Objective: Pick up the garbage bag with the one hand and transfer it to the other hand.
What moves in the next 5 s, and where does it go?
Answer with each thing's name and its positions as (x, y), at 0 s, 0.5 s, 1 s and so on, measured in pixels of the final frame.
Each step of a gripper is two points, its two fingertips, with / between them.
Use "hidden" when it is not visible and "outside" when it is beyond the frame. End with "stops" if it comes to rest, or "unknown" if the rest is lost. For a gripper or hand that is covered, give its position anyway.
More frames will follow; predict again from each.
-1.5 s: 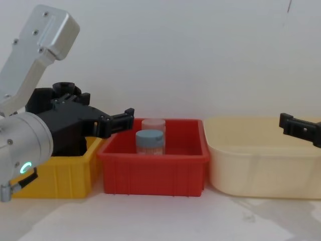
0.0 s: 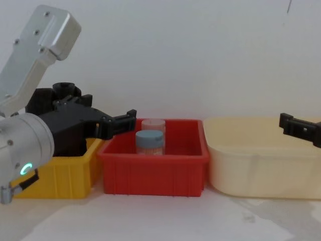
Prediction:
black garbage bag roll: (43, 137) (43, 137) (43, 137) (43, 137) (43, 137) (43, 137) (44, 136) (48, 120) (66, 70) (101, 33) (145, 47)
left gripper: (132, 118)/(88, 101) (99, 125)/(51, 113) (65, 132)/(14, 125) (63, 128)/(15, 121) (60, 124)/(16, 118) (58, 119)/(21, 114) (58, 114)/(38, 111) (59, 97)/(43, 95) (74, 45)/(58, 44) (105, 1)/(90, 3) (148, 14)/(134, 17)
right gripper: (283, 121)/(320, 115) (283, 121)/(320, 115) (283, 121)/(320, 115) (283, 121)/(320, 115) (283, 121)/(320, 115) (283, 121)/(320, 115) (283, 121)/(320, 115) (283, 121)/(320, 115) (283, 121)/(320, 115) (283, 121)/(320, 115) (270, 115)/(315, 109)

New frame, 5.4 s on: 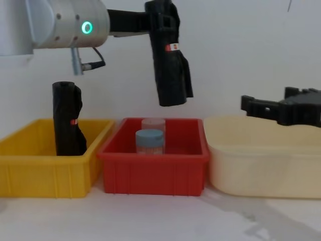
black garbage bag roll: (169, 53) (188, 54) (194, 54) (198, 55) (198, 55) (195, 55) (193, 56) (194, 57) stops
left gripper: (173, 22)/(160, 24) (193, 22)/(181, 24) (200, 22)/(188, 24) (204, 23)/(191, 25) (205, 23)/(192, 25) stops
right gripper: (244, 103)/(289, 95) (223, 108)/(265, 102) (211, 101)/(251, 98) (199, 100)/(235, 98) (182, 94)/(217, 93) (170, 87)/(203, 86) (165, 88)/(197, 87) (170, 92)/(197, 93) (176, 93)/(194, 94) (183, 93)/(191, 94) (184, 93)/(190, 94)

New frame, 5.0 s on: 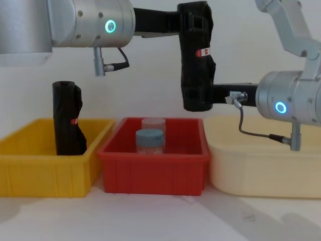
black garbage bag roll: (197, 56) (206, 58) (235, 57) (267, 79) (277, 136) (275, 136) stops
left gripper: (207, 23)/(193, 25) (221, 21)/(184, 26) (203, 21)/(161, 27) (166, 30)/(125, 37) (130, 49)/(91, 54) (117, 56)/(78, 61) (112, 58)/(74, 63) (111, 59)/(72, 64) stops
right gripper: (184, 93)/(190, 94) (191, 91)/(196, 92) (217, 86)/(223, 87) (250, 94)/(258, 95) (264, 101)/(284, 101) (271, 69)/(303, 70) (243, 63)/(276, 63) (206, 63)/(236, 62) (172, 74)/(201, 72) (140, 92)/(167, 89) (125, 108)/(150, 104)

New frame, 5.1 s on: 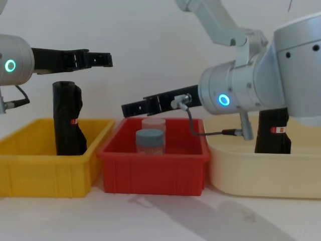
toothpick jar with blue lid: (150, 154) (150, 154) (150, 154) (150, 154) (150, 154) (150, 154) (149, 154) (149, 154) (154, 140) (180, 95) (228, 54)
right gripper: (124, 111)/(148, 107) (128, 124)/(151, 120) (130, 134)/(152, 131) (134, 138)/(155, 134) (134, 142)/(154, 138) (134, 143)/(152, 139) (134, 140)/(149, 137) (134, 137)/(147, 135) (141, 119)/(153, 117) (170, 71)/(182, 67) (219, 30)/(233, 26)

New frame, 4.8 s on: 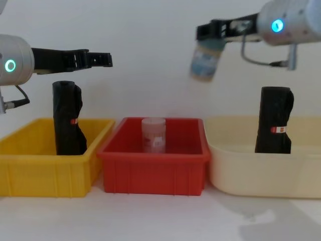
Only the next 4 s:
toothpick jar with blue lid: (208, 57) (258, 50) (292, 61) (310, 92) (302, 148) (287, 153) stops
right gripper: (199, 33)/(211, 29) (250, 25)/(265, 21) (285, 36)/(302, 33) (305, 58)/(320, 56) (305, 66)/(320, 64) (288, 50)/(319, 48) (257, 31)/(299, 28) (221, 43)/(261, 36) (203, 56)/(241, 47)

